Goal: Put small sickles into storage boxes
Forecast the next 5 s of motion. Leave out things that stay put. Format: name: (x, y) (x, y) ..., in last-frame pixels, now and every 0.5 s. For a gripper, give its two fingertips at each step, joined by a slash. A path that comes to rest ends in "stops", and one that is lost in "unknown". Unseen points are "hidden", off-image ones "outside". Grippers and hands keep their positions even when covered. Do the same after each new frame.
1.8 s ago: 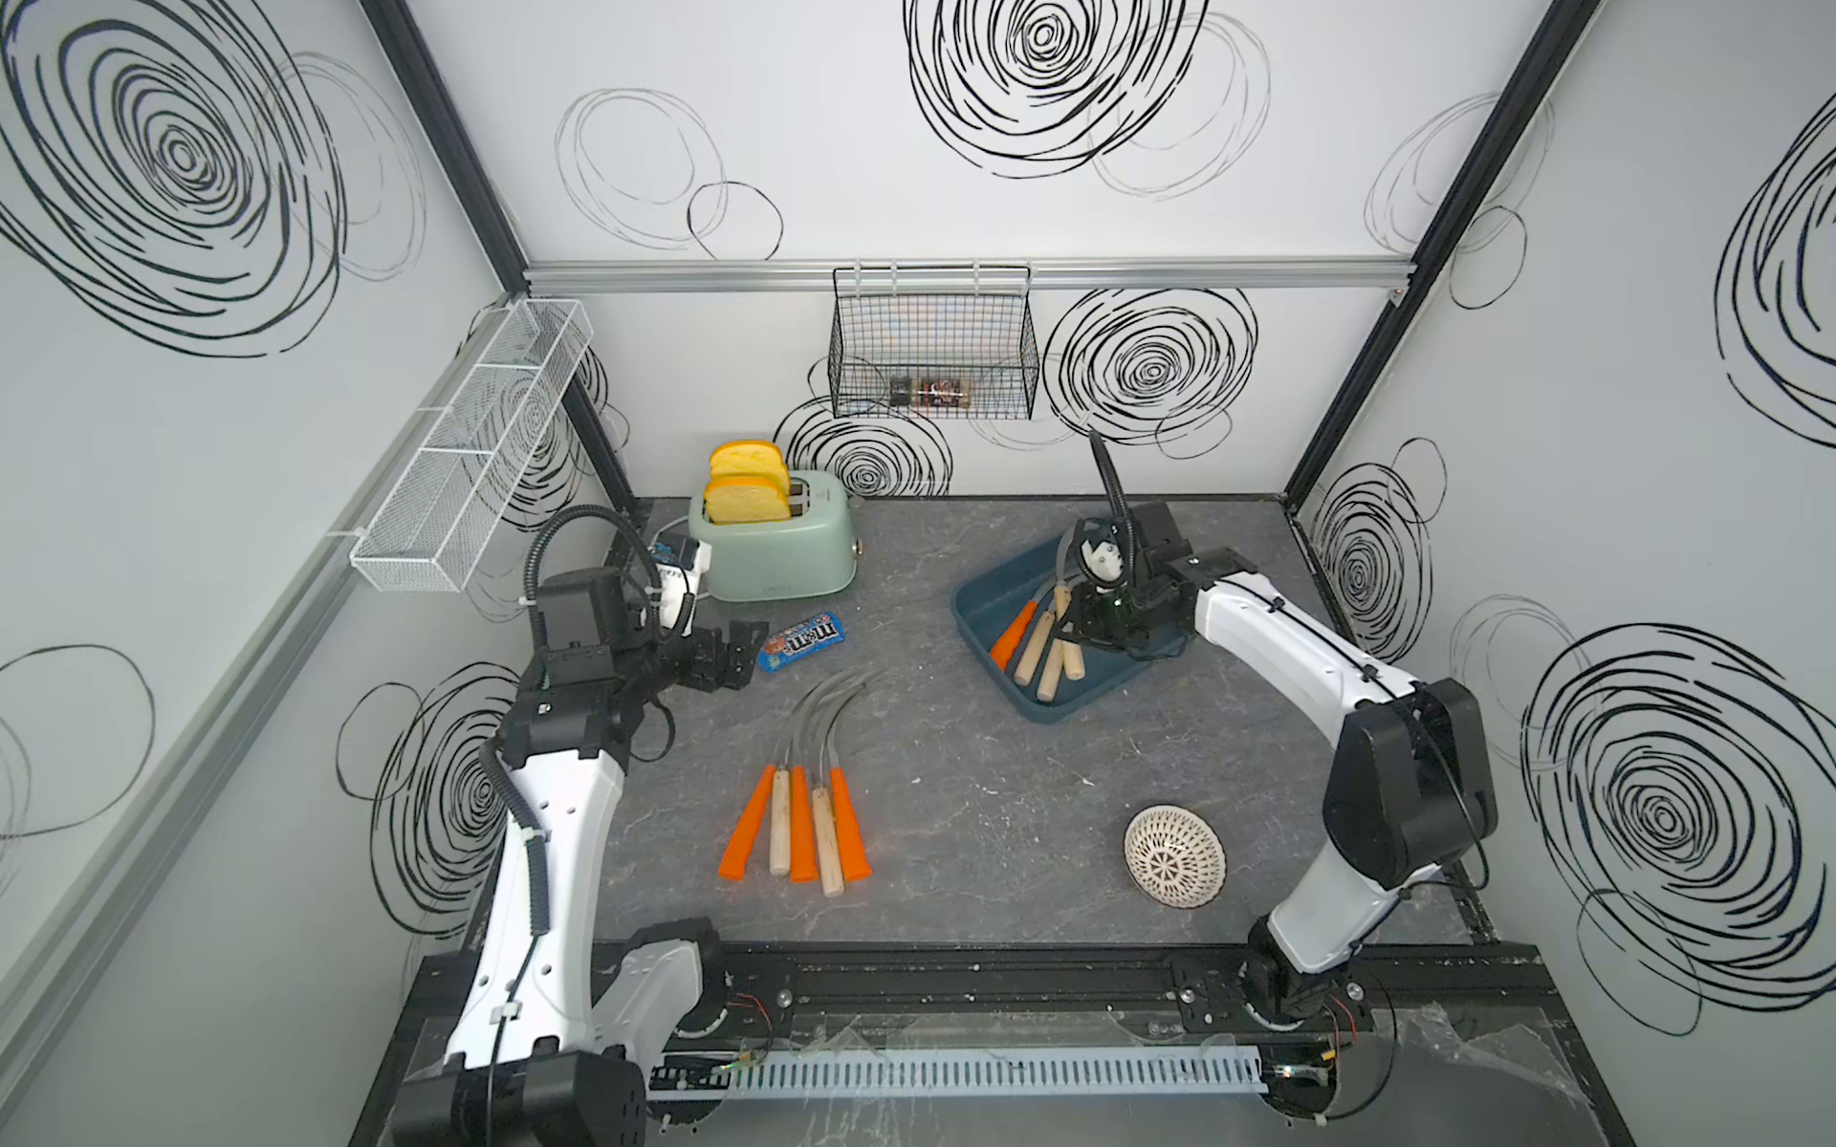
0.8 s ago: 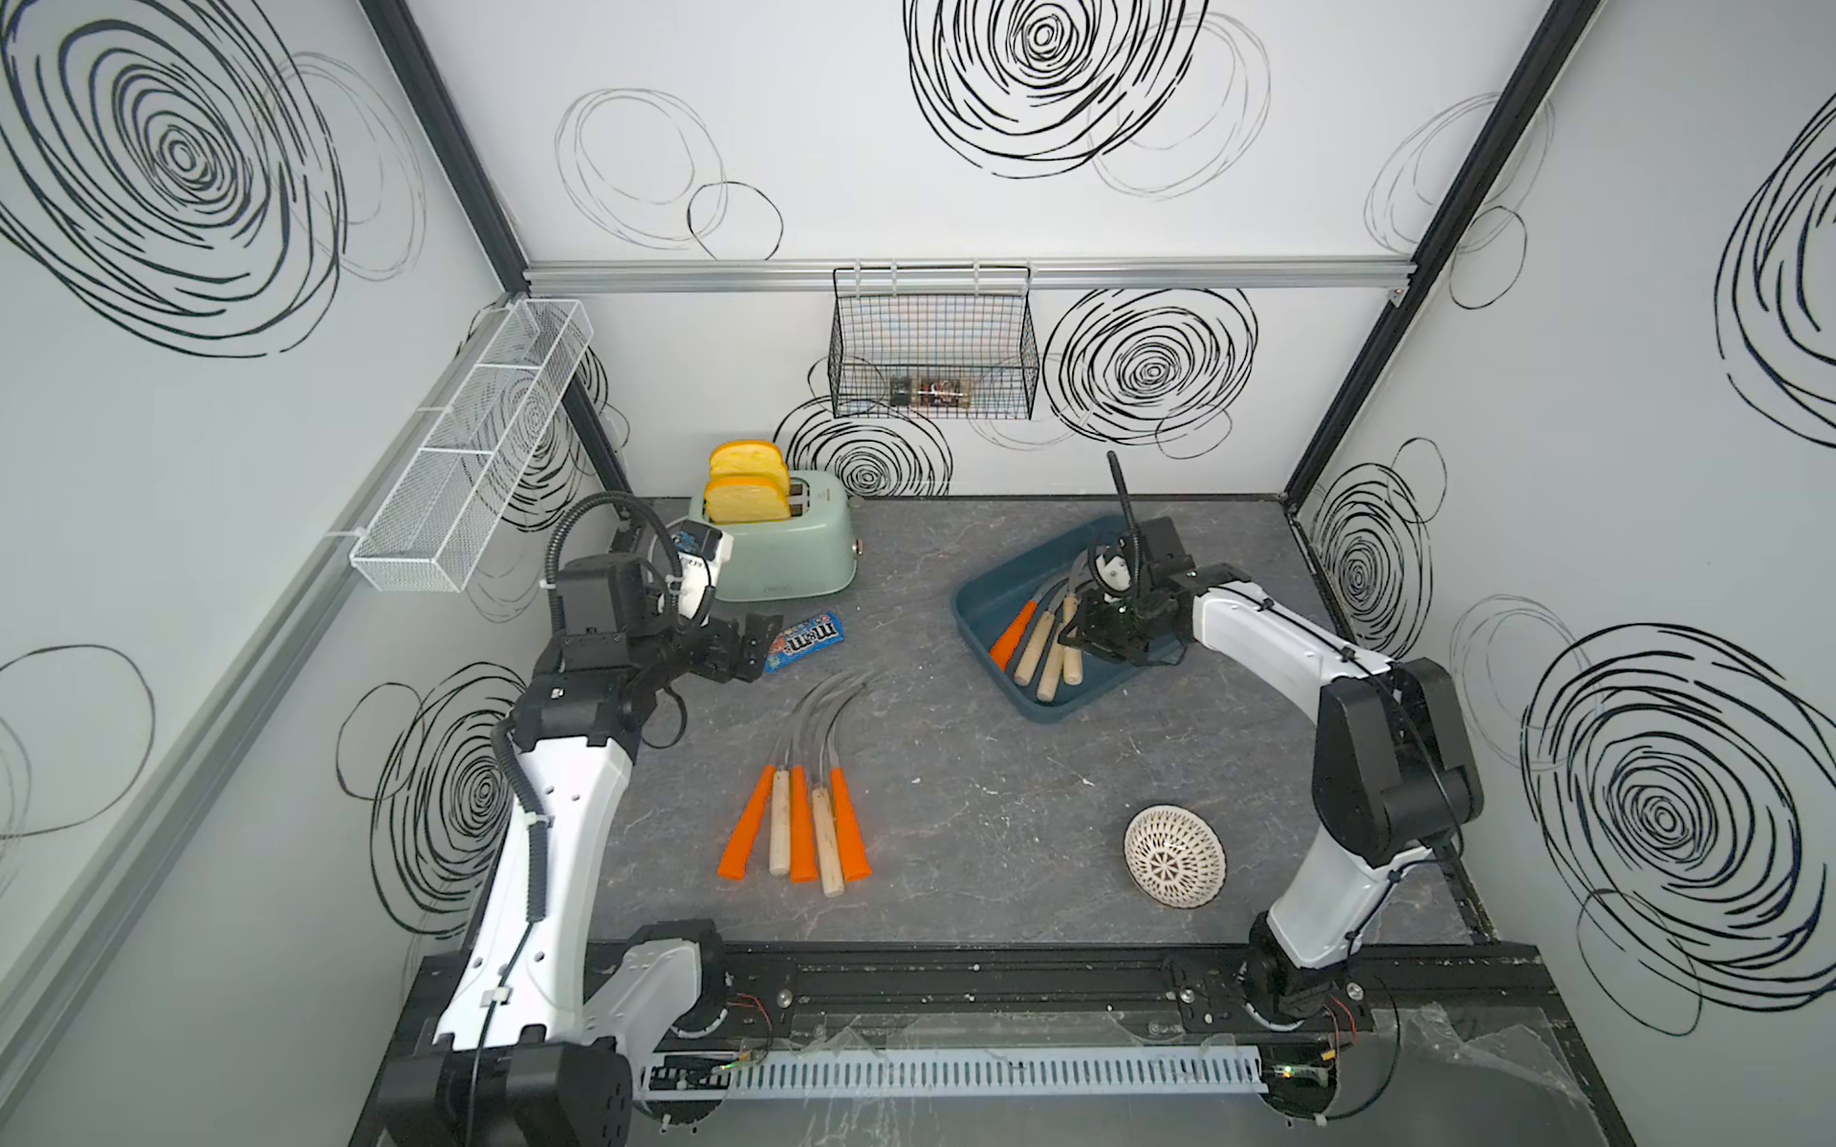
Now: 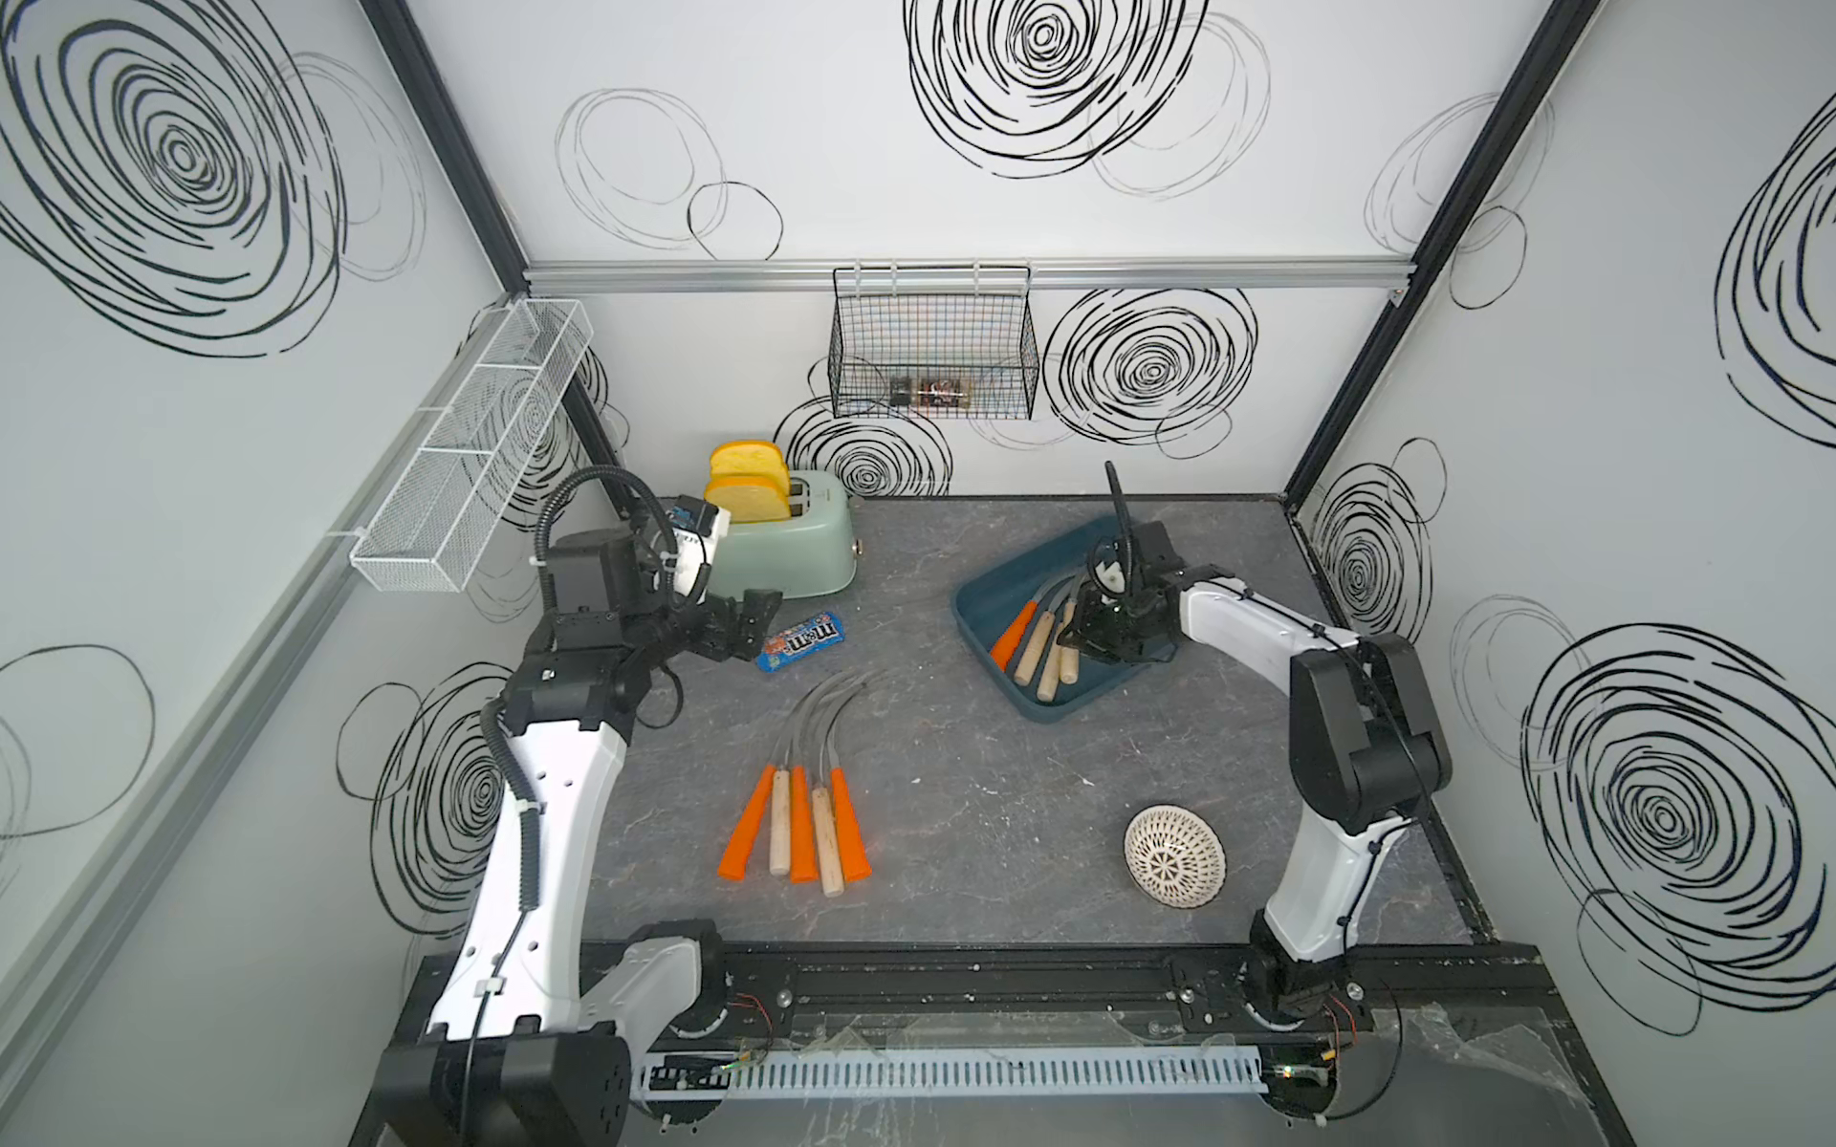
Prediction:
robot's left gripper: (708, 573)/(780, 598) (708, 573)/(780, 598) (708, 575)/(780, 599) (706, 577)/(778, 602) (706, 578)/(778, 602) (704, 577)/(778, 602) (693, 583)/(769, 603) (660, 606)/(739, 610) (621, 625)/(702, 619) (578, 644)/(662, 628) (548, 655)/(632, 633)
robot's right gripper: (1060, 641)/(1071, 647) (1055, 636)/(1066, 642) (1045, 634)/(1056, 640) (1032, 638)/(1045, 643) (1031, 641)/(1046, 648) (1030, 645)/(1049, 653) (1022, 627)/(1045, 631) (955, 722)/(979, 714) (890, 820)/(912, 804) (839, 862)/(860, 843) (820, 880)/(840, 860)

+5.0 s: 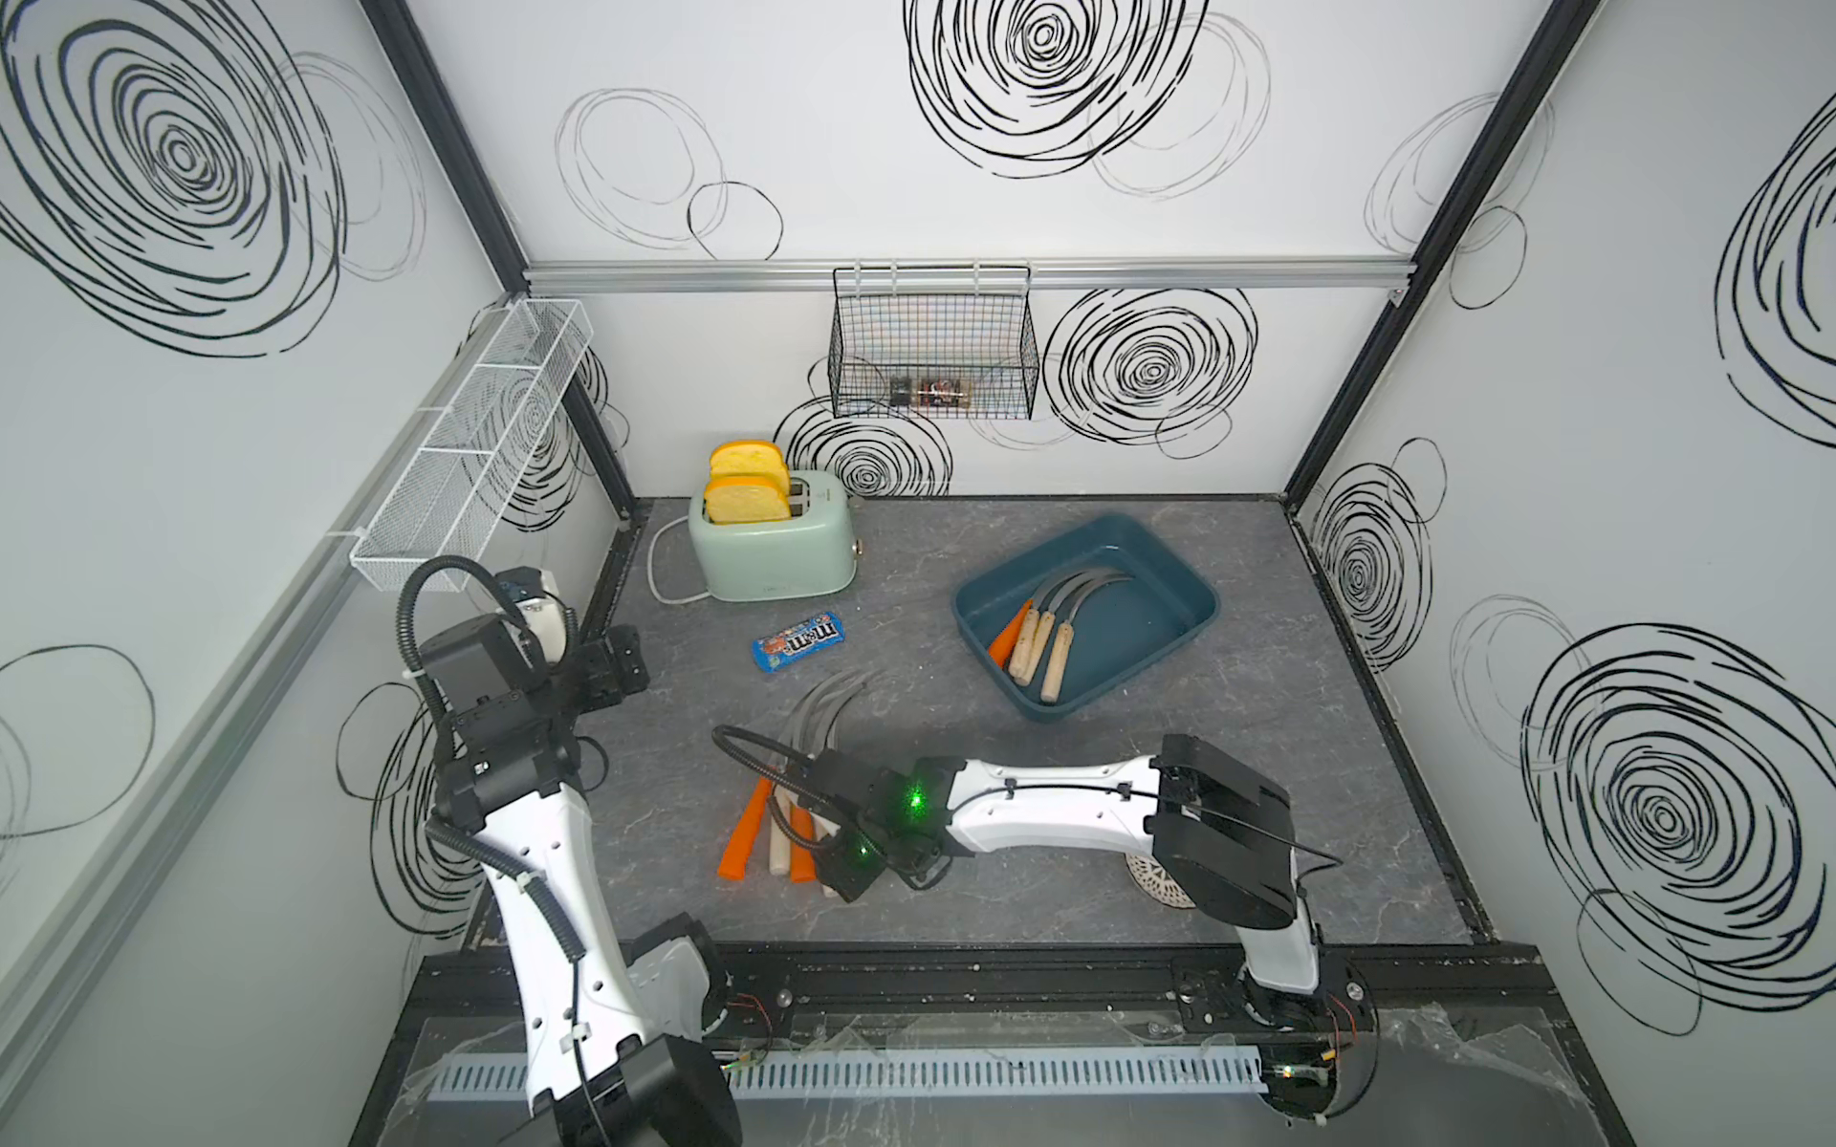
orange-handled sickle: (843, 797) (843, 797) (846, 797) (848, 797) (849, 797) (850, 797) (860, 796) (881, 793) (897, 790) (911, 785) (927, 778)
robot's right gripper: (820, 880)/(840, 860) (816, 886)/(837, 865) (824, 874)/(846, 853) (842, 847)/(866, 826) (855, 827)/(879, 808) (851, 836)/(877, 816) (853, 845)/(877, 825) (880, 840)/(899, 826) (905, 834)/(928, 816) (936, 830)/(955, 816) (949, 830)/(969, 814)

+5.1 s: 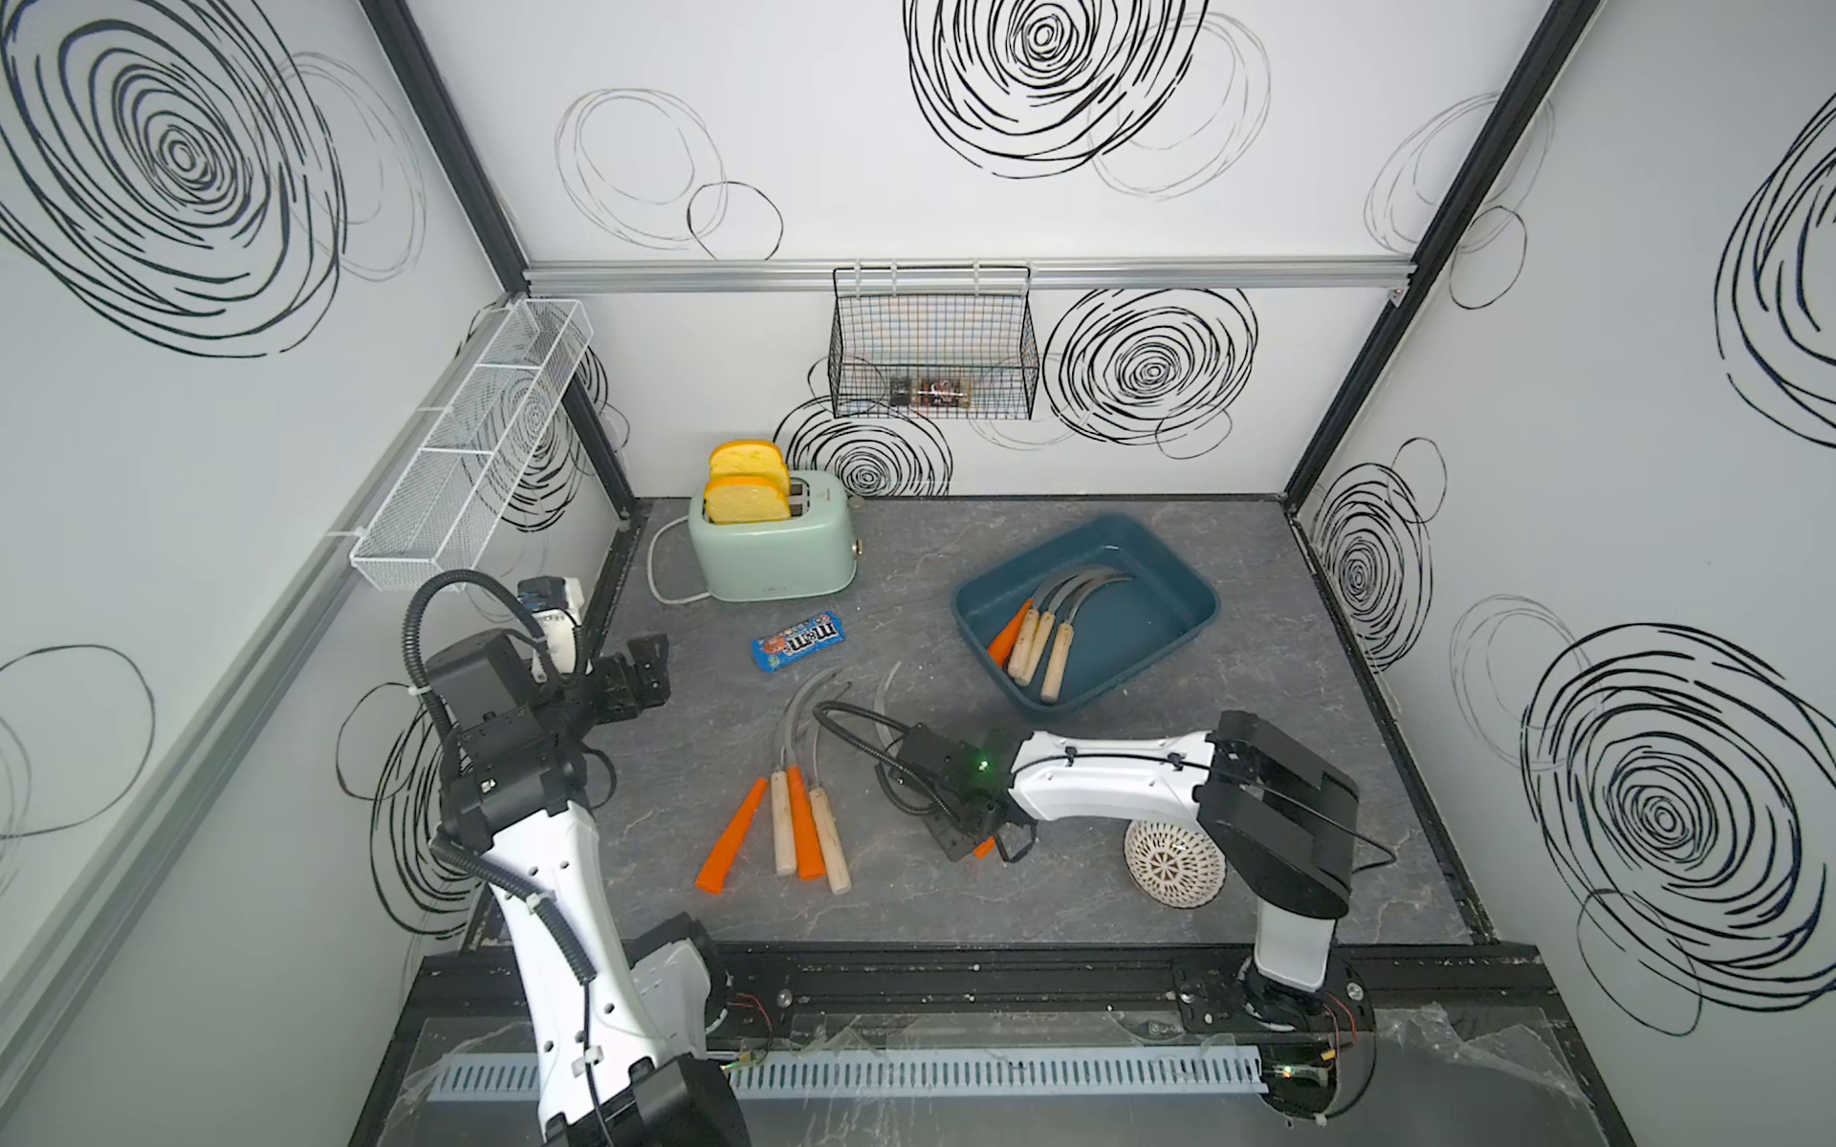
orange-handled sickle: (929, 777) (932, 777) (936, 772) (938, 755) (935, 743) (978, 686) (1032, 634) (1066, 619) (1079, 617) stops
robot's left gripper: (584, 654)/(664, 640) (590, 652)/(670, 639) (591, 651)/(671, 639) (590, 651)/(671, 639) (589, 650)/(671, 638) (606, 636)/(686, 629) (653, 613)/(730, 619) (665, 597)/(740, 605) (674, 594)/(748, 602) (690, 576)/(763, 587) (707, 574)/(778, 588)
robot's right gripper: (952, 830)/(971, 814) (956, 829)/(972, 816) (958, 827)/(973, 814) (959, 805)/(973, 792) (957, 792)/(971, 779) (969, 737)/(985, 727) (1039, 678)/(1056, 674) (1068, 656)/(1084, 656) (1072, 649)/(1087, 652) stops

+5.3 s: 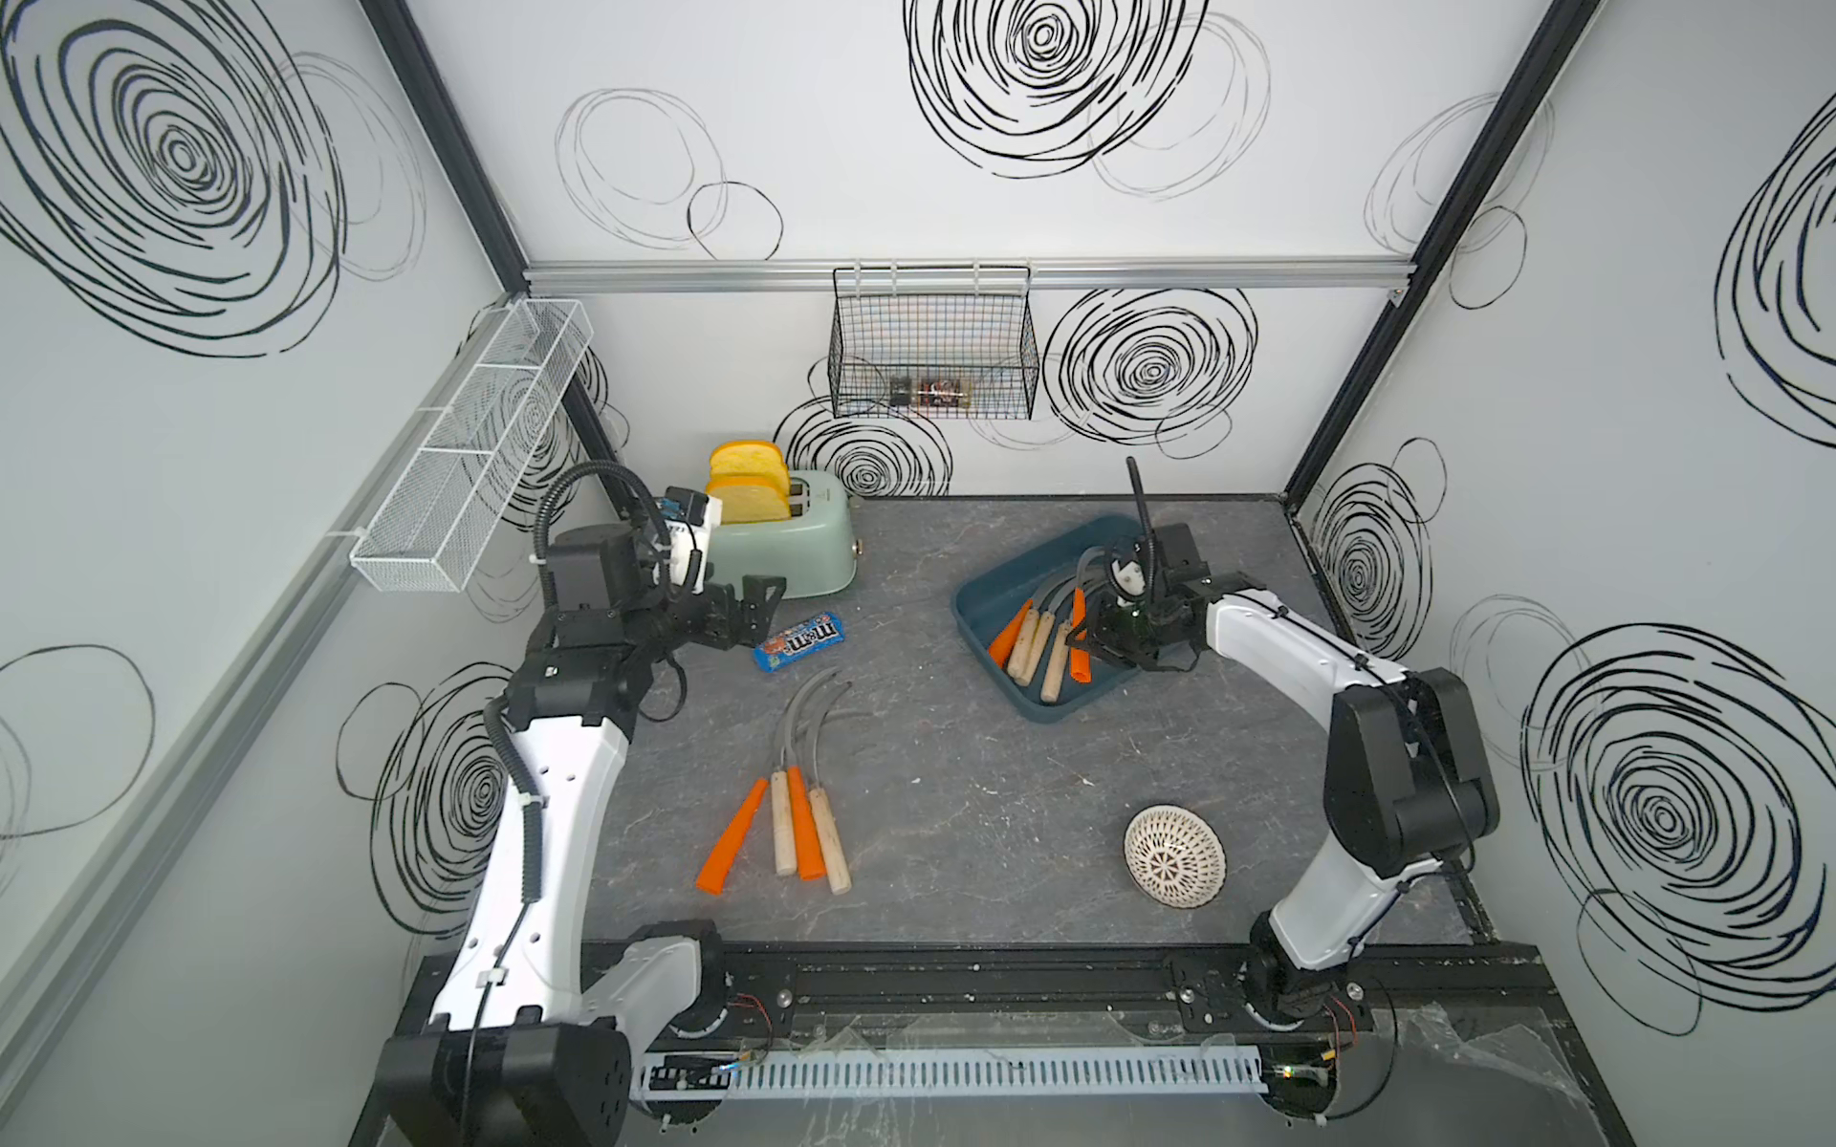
robot's left gripper: (713, 567)/(784, 583) (721, 567)/(792, 584) (726, 565)/(797, 585) (729, 565)/(801, 586) (731, 565)/(802, 586) (731, 565)/(803, 586) (731, 565)/(802, 586) (720, 551)/(795, 573) (656, 588)/(734, 592) (614, 641)/(693, 635) (608, 667)/(688, 659)
robot's right gripper: (1068, 642)/(1082, 650) (1058, 649)/(1072, 657) (1044, 657)/(1058, 664) (1036, 660)/(1049, 667) (1029, 658)/(1043, 664) (1020, 658)/(1037, 666) (1017, 662)/(1038, 670) (1026, 642)/(1049, 649) (970, 677)/(995, 673) (898, 806)/(922, 791) (847, 859)/(871, 840)

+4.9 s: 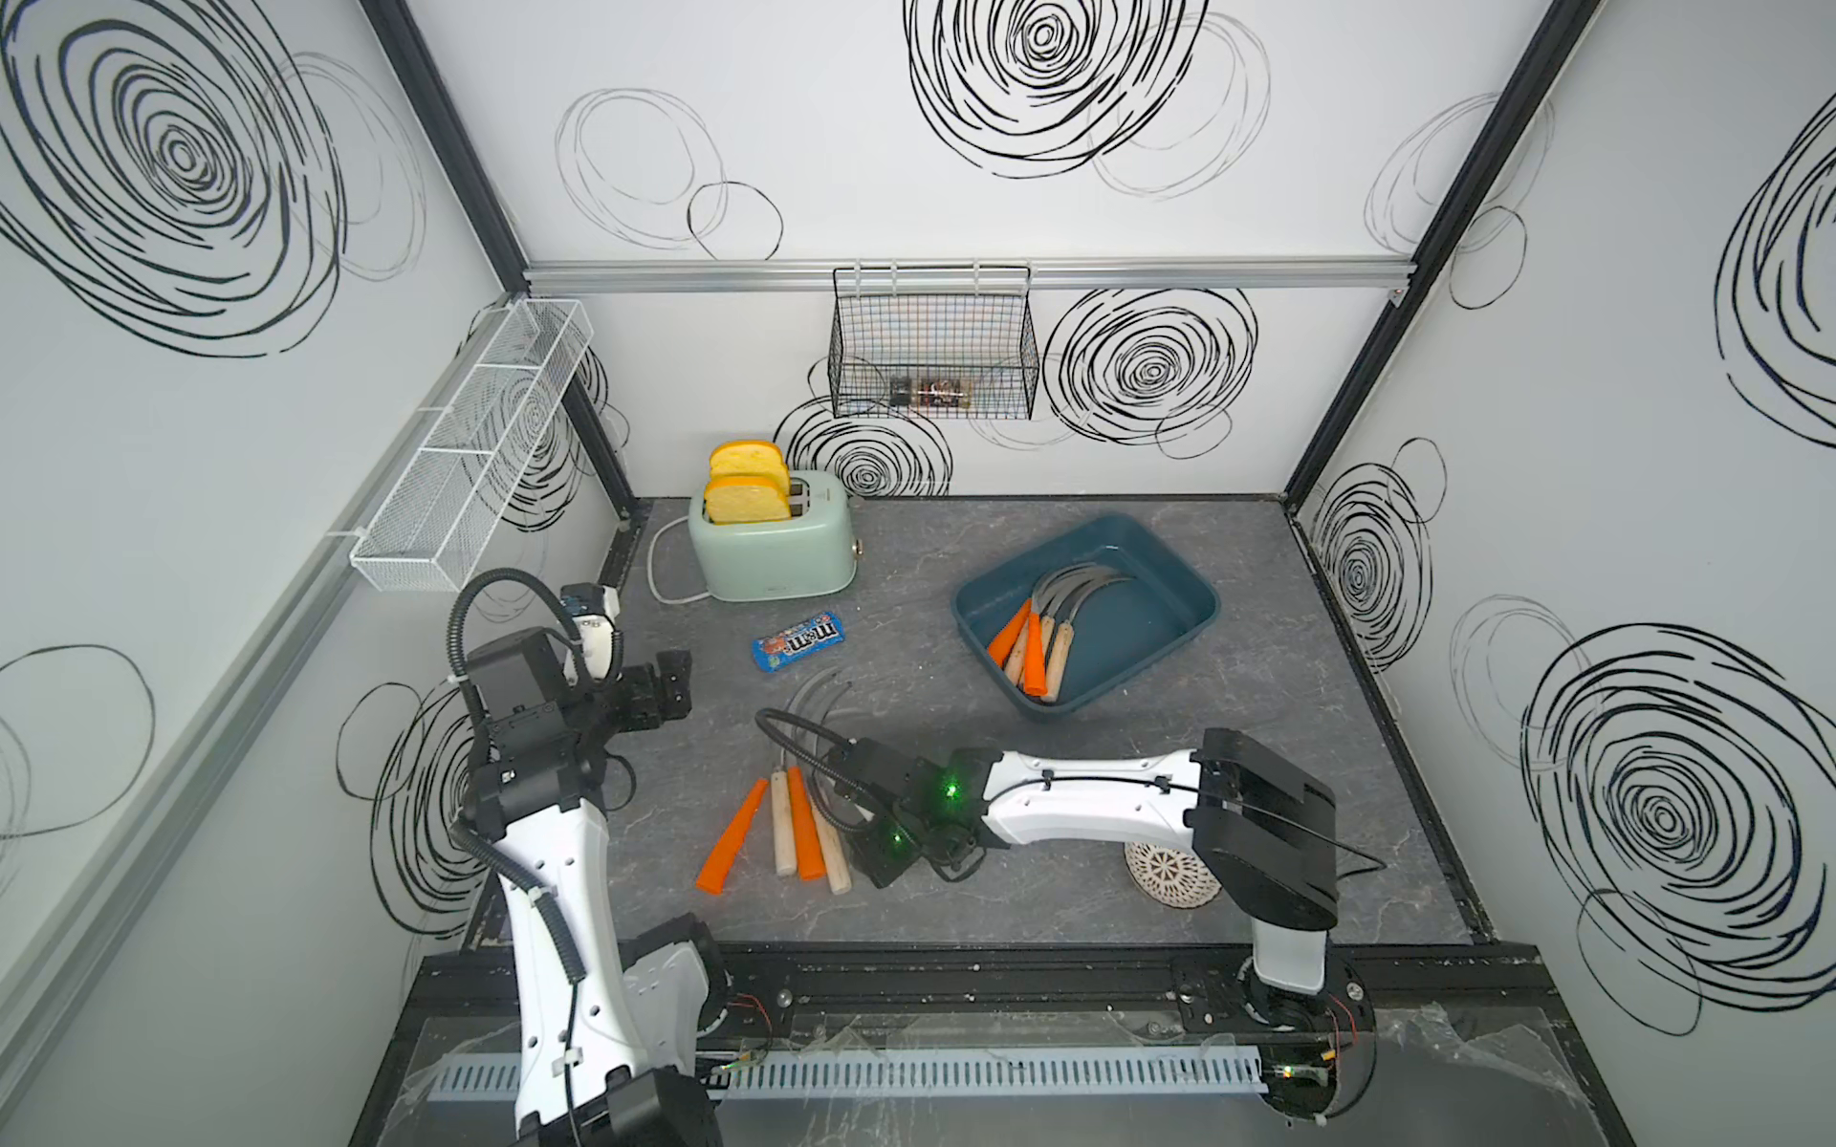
wooden-handled sickle: (826, 809) (826, 809) (826, 809) (827, 807) (829, 803) (838, 797) (854, 788) (863, 783) stops
robot's left gripper: (606, 666)/(686, 658) (634, 677)/(713, 682) (642, 677)/(717, 685) (637, 670)/(713, 680) stops
robot's right gripper: (855, 861)/(879, 842) (816, 855)/(841, 836) (816, 856)/(840, 838) (822, 853)/(846, 834) (829, 850)/(853, 831) (845, 840)/(864, 824) (890, 826)/(911, 810) stops

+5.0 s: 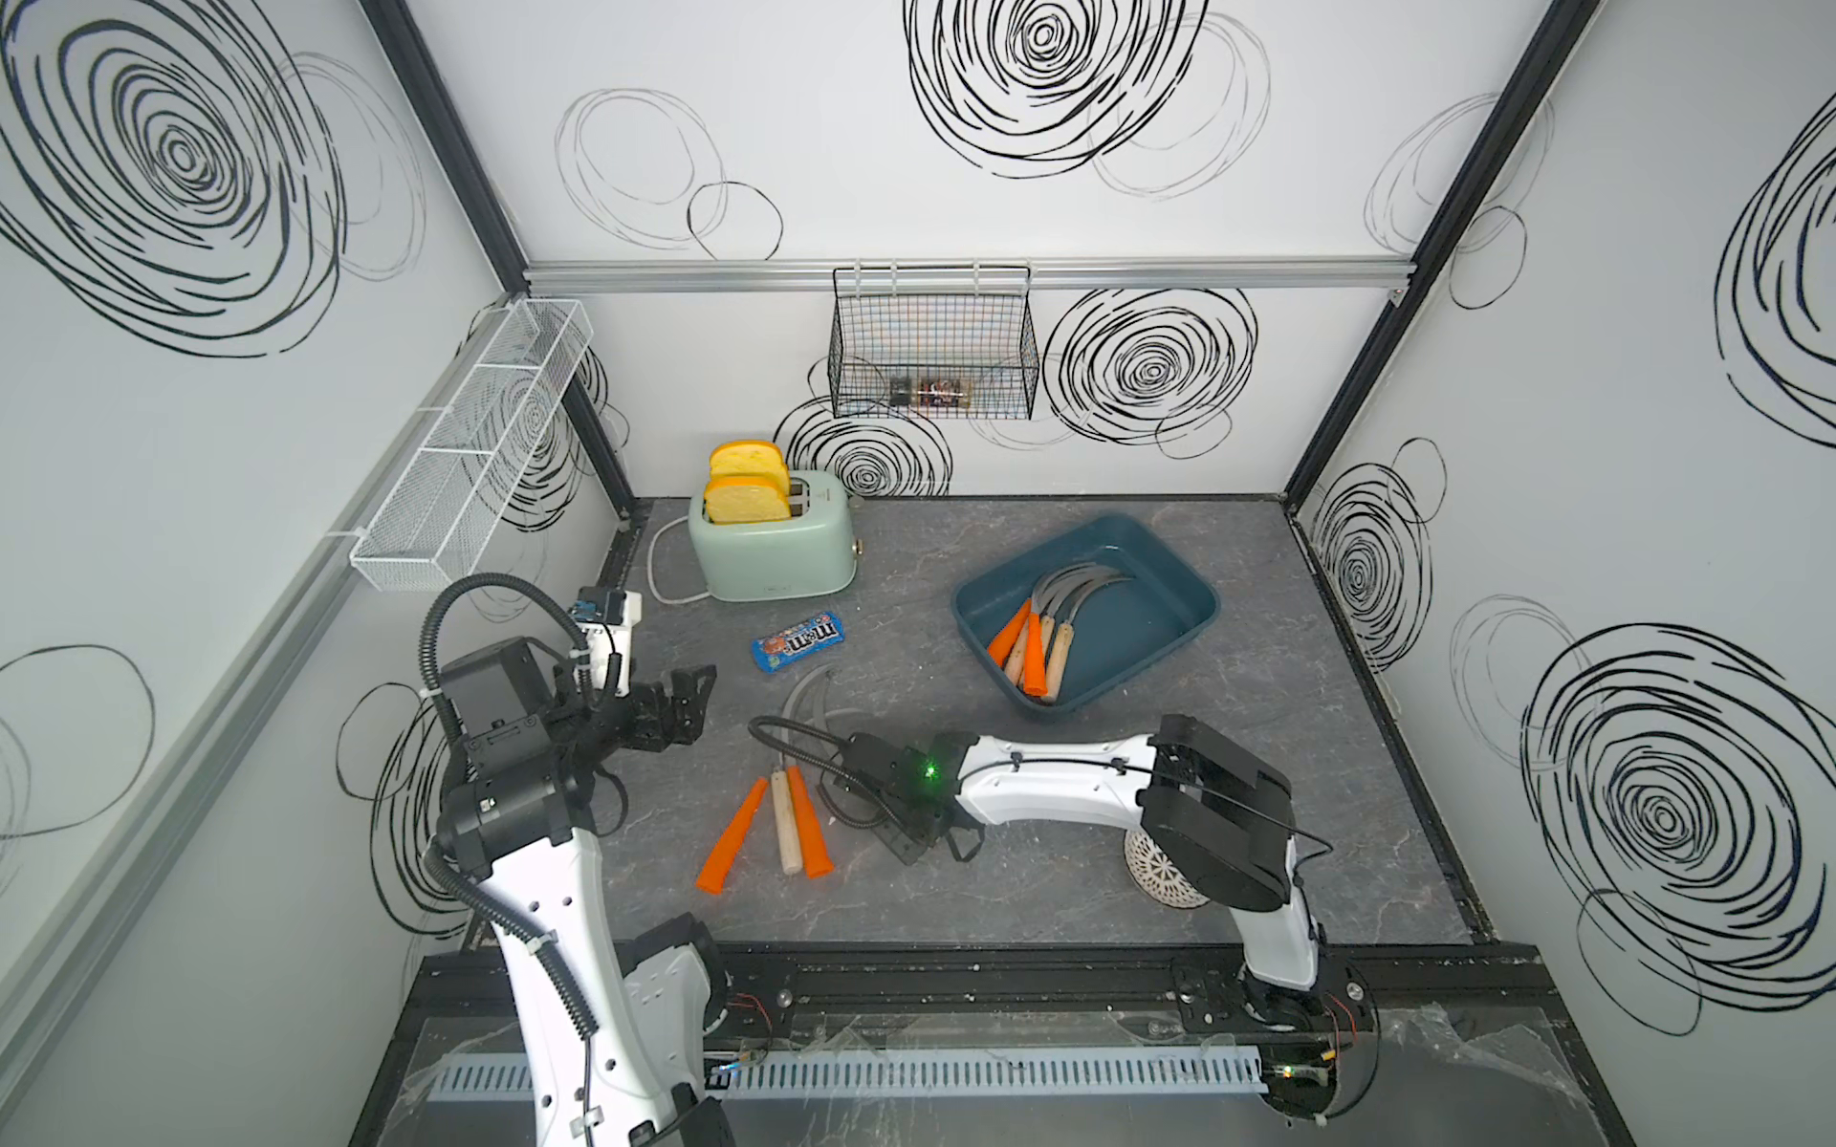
wooden-handled sickle: (869, 783) (869, 783) (878, 777) (897, 763) (909, 748) (960, 685) (1023, 637) (1067, 616) (1082, 614) stops
robot's left gripper: (633, 663)/(711, 671) (631, 660)/(710, 668) (628, 657)/(708, 664) (622, 649)/(701, 651) (627, 649)/(705, 653) (668, 645)/(742, 661) (705, 636)/(773, 658) (716, 614)/(784, 638) (729, 608)/(796, 637) (740, 609)/(806, 640) (745, 608)/(811, 640)
robot's right gripper: (903, 827)/(917, 812) (906, 826)/(917, 813) (913, 828)/(923, 815) (930, 815)/(941, 802) (937, 794)/(949, 782) (975, 724)/(989, 716) (1030, 677)/(1044, 674) (1076, 643)/(1090, 645) stops

